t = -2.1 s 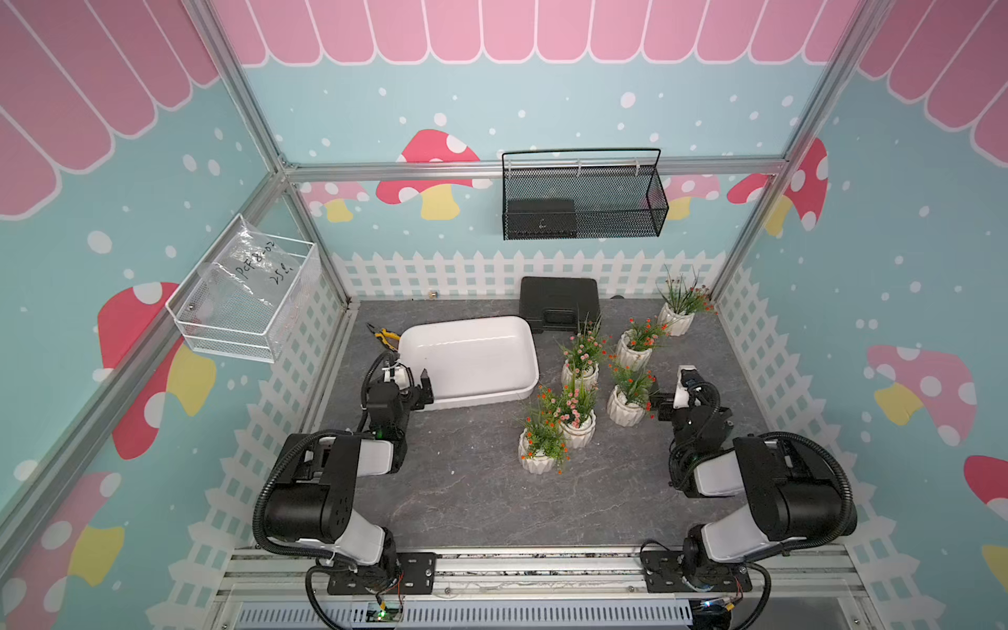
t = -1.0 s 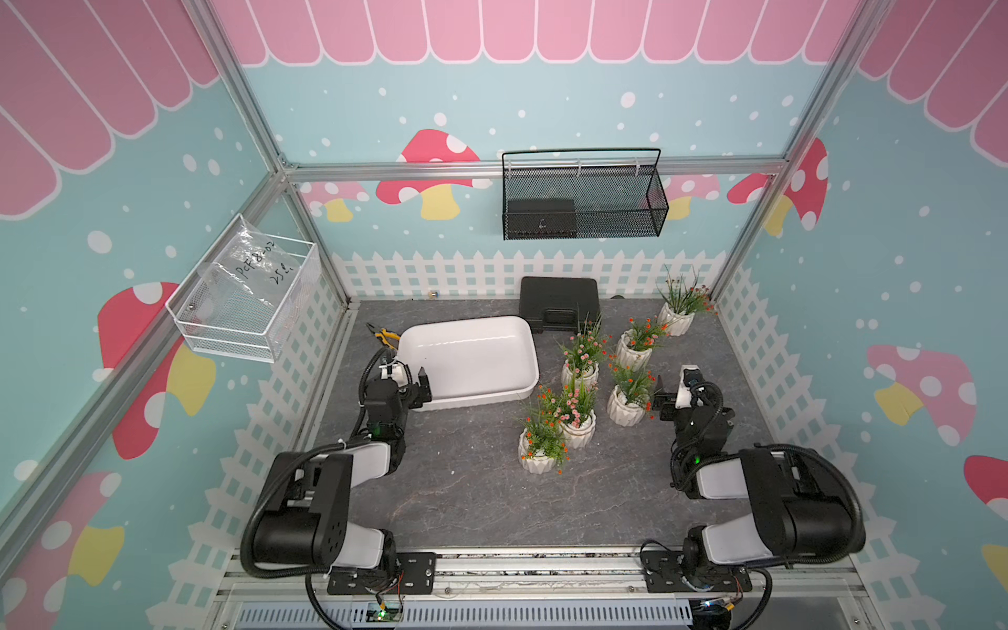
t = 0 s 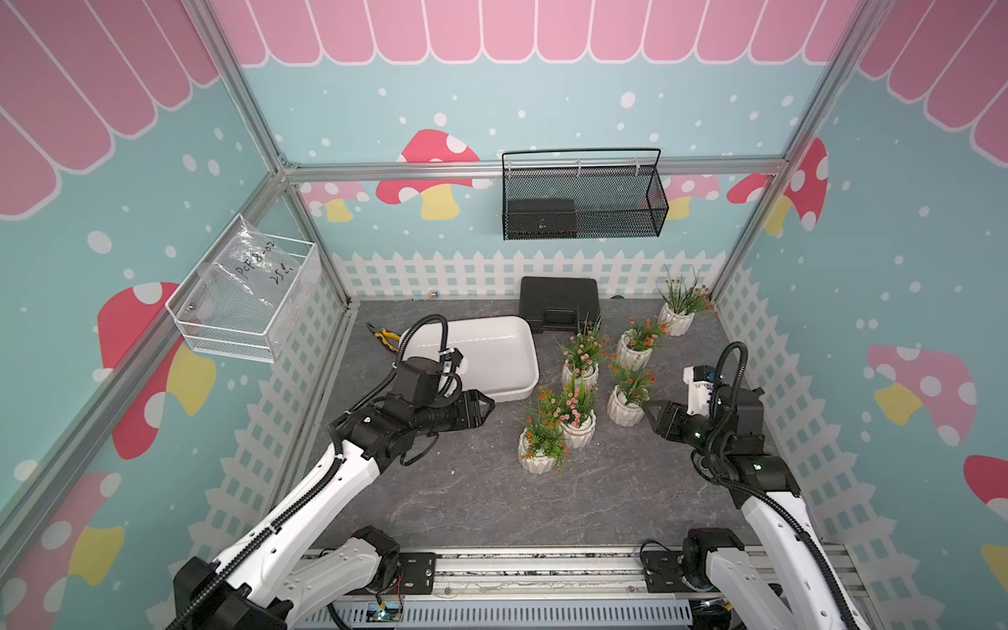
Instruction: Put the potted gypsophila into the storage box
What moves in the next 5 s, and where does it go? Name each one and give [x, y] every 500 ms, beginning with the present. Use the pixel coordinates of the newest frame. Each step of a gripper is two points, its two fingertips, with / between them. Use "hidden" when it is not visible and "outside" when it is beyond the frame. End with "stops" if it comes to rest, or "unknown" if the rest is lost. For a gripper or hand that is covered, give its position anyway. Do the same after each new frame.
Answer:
potted plant with orange flowers: [540, 443] [540, 443] [540, 443] [540, 443] [541, 442] [544, 440] [534, 438] [515, 438] [493, 368] [496, 343] [506, 337]
robot's left gripper: [471, 405]/[493, 406] [496, 432]/[514, 436] [510, 432]/[524, 435] [519, 435]/[528, 437] [522, 434]/[530, 436] [523, 434]/[530, 436] [524, 433]/[527, 434] [495, 427]/[497, 428] [470, 365]/[472, 365] [476, 343]/[478, 342] [489, 331]/[491, 331]
robot's right gripper: [643, 404]/[661, 408] [624, 424]/[640, 426] [609, 448]/[622, 451] [607, 449]/[620, 453] [607, 448]/[620, 452] [607, 448]/[619, 451] [607, 447]/[619, 450] [604, 448]/[615, 449] [602, 432]/[613, 431] [602, 402]/[614, 401] [600, 400]/[613, 398]

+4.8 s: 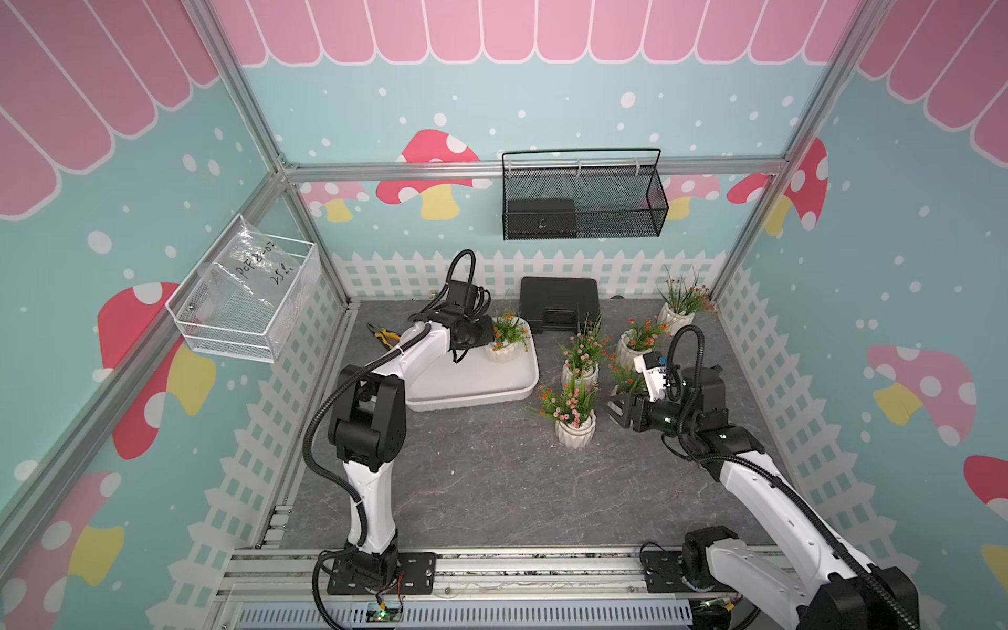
robot's left gripper: [486, 334]/[488, 334] [489, 333]/[491, 332] [484, 327]/[498, 325] [468, 331]/[486, 328] [481, 385]/[500, 385] [472, 405]/[492, 406] [475, 415]/[495, 416] stops
robot's right gripper: [600, 401]/[612, 400] [601, 399]/[615, 397] [601, 400]/[619, 398] [610, 405]/[629, 403] [607, 424]/[629, 422] [580, 457]/[610, 450] [573, 444]/[607, 433] [568, 441]/[601, 426] [562, 438]/[594, 422] [558, 428]/[590, 412] [558, 422]/[585, 408]

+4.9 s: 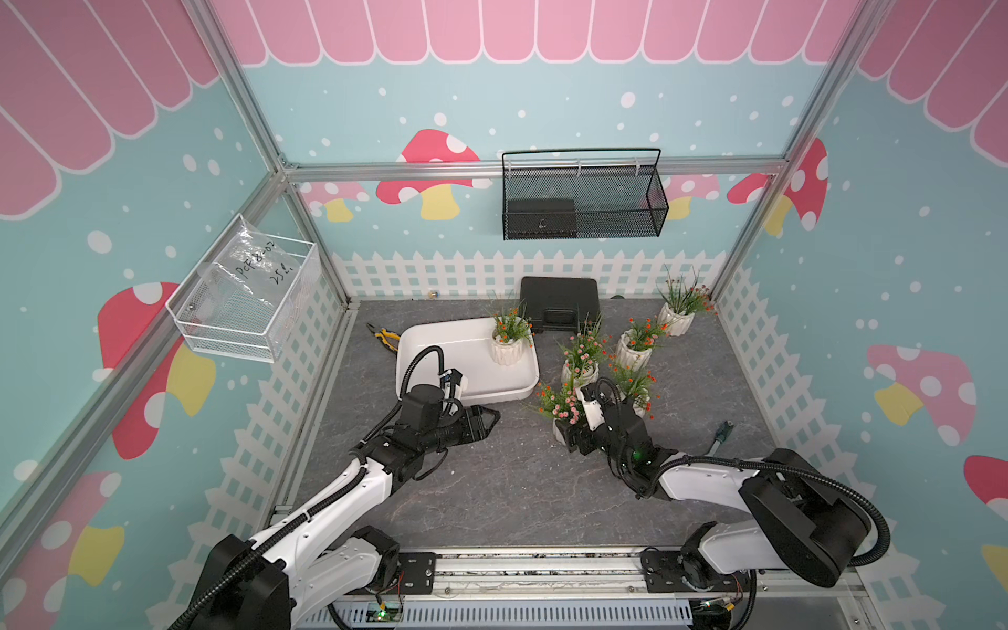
potted plant with pink flowers: [567, 417] [572, 421] [553, 394] [535, 367] [518, 358] [510, 361] [510, 369] stops
robot's left gripper: [481, 417]/[499, 417] [477, 418]/[496, 417] [460, 414]/[480, 410] [449, 411]/[469, 404] [448, 409]/[467, 401] stops
robot's right gripper: [557, 422]/[586, 408] [563, 428]/[590, 412] [557, 412]/[583, 392] [527, 375]/[552, 353] [505, 363]/[529, 342] [501, 372]/[524, 352] [503, 375]/[525, 356] [509, 384]/[532, 366] [506, 380]/[528, 362] [504, 377]/[528, 359] [514, 354]/[544, 335]

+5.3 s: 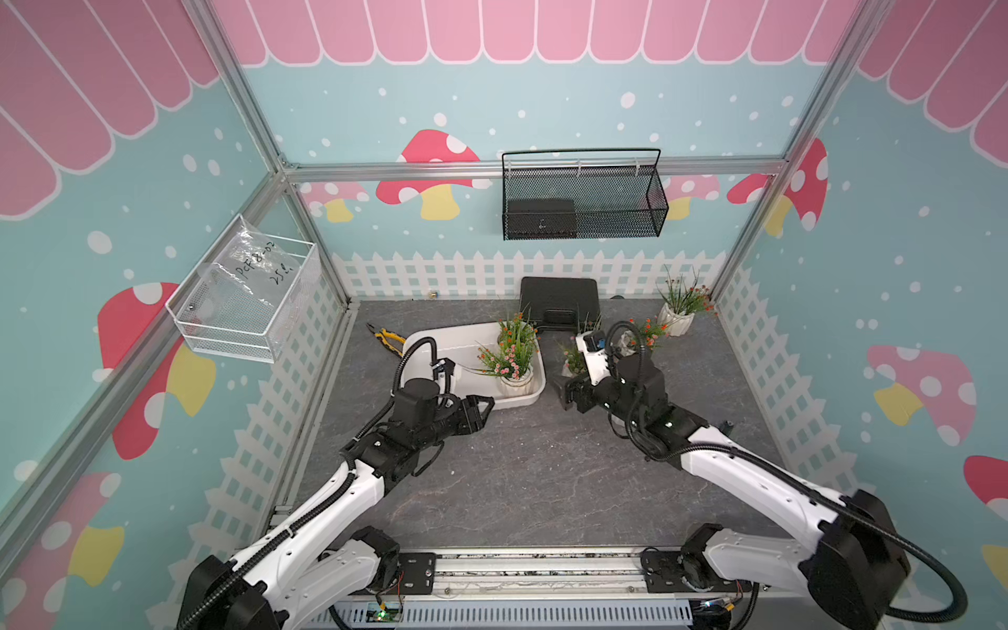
robot's left gripper: [473, 402]/[493, 402] [520, 402]/[539, 411] [544, 402]/[561, 414] [545, 402]/[561, 415] [545, 402]/[561, 415] [544, 402]/[561, 414] [543, 401]/[560, 414] [541, 400]/[558, 412] [537, 399]/[555, 410] [494, 391]/[514, 394] [404, 393]/[425, 384]
robot's right gripper: [548, 376]/[579, 360] [616, 404]/[655, 404] [623, 423]/[662, 429] [615, 431]/[654, 435] [614, 403]/[652, 407] [606, 392]/[643, 396] [608, 390]/[642, 392] stops

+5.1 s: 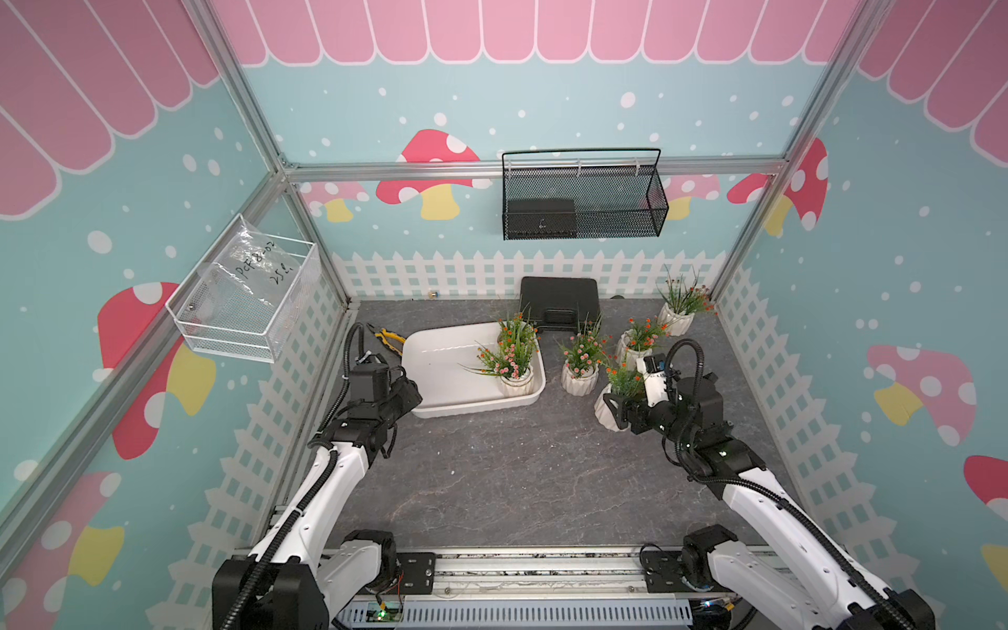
white storage box: [473, 369] [473, 369] [473, 369] [478, 370] [490, 379] [496, 384] stops
potted plant with orange flowers: [517, 343] [517, 343] [517, 343] [520, 341] [533, 350] [540, 356] stops
potted plant with pink flowers: [512, 370] [512, 370] [512, 370] [518, 369] [530, 382] [535, 391] stops
potted plant with red flowers: [619, 402] [611, 404] [608, 405] [604, 391] [577, 368] [540, 338] [502, 325] [483, 331] [476, 339] [471, 345] [470, 350]
robot's left gripper: [395, 396]/[416, 385] [381, 394]/[402, 385] [398, 392]/[411, 388] [413, 395]/[416, 394] [423, 403]/[426, 402] [416, 406]/[434, 403] [409, 408]/[430, 404] [411, 405]/[432, 401] stops
robot's right gripper: [606, 395]/[635, 386] [597, 400]/[623, 387] [594, 400]/[619, 386] [591, 387]/[616, 374] [568, 367]/[593, 350] [528, 339]/[555, 321] [486, 328]/[514, 312] [473, 337]/[500, 322] [469, 341]/[496, 327] [461, 346]/[489, 333] [460, 356]/[488, 344]

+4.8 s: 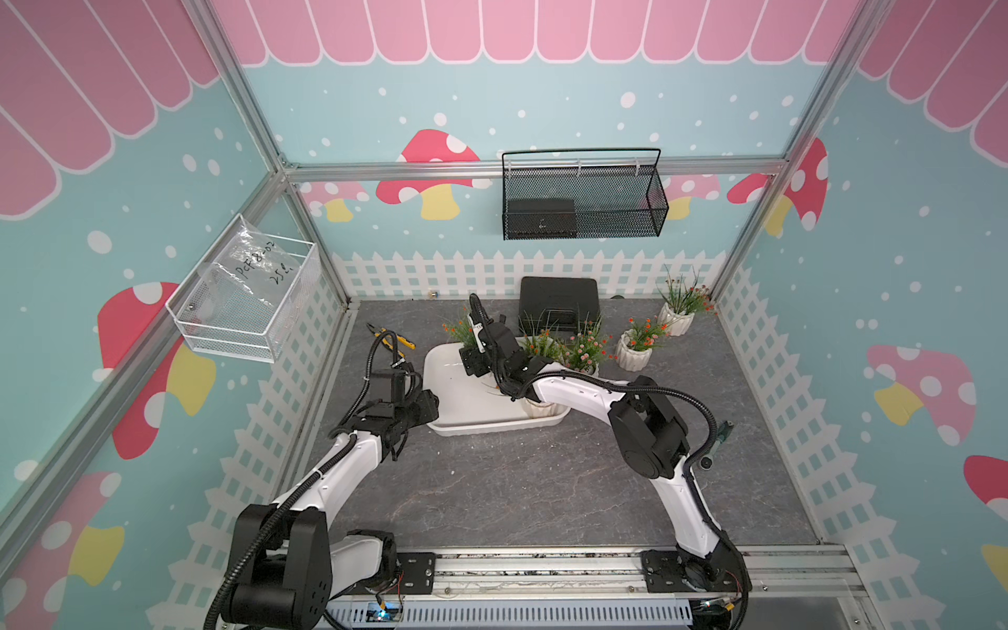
potted plant with red flowers: [471, 346] [469, 356] [488, 352] [488, 351] [490, 357] stops
robot's left gripper: [418, 404]/[438, 401] [419, 405]/[439, 401] [420, 405]/[439, 402] [420, 405]/[439, 402] [419, 404]/[439, 401] [415, 394]/[436, 393] [454, 386]/[473, 394] [483, 393]/[499, 403] [489, 399]/[504, 409] stops
robot's right gripper: [462, 349]/[490, 337] [460, 363]/[488, 351] [478, 352]/[506, 343] [477, 349]/[506, 340] [470, 343]/[501, 332] [513, 336]/[543, 322] [594, 376]/[628, 366] [591, 400]/[624, 392] [581, 394]/[613, 384] [574, 381]/[605, 370] [569, 378]/[599, 367]

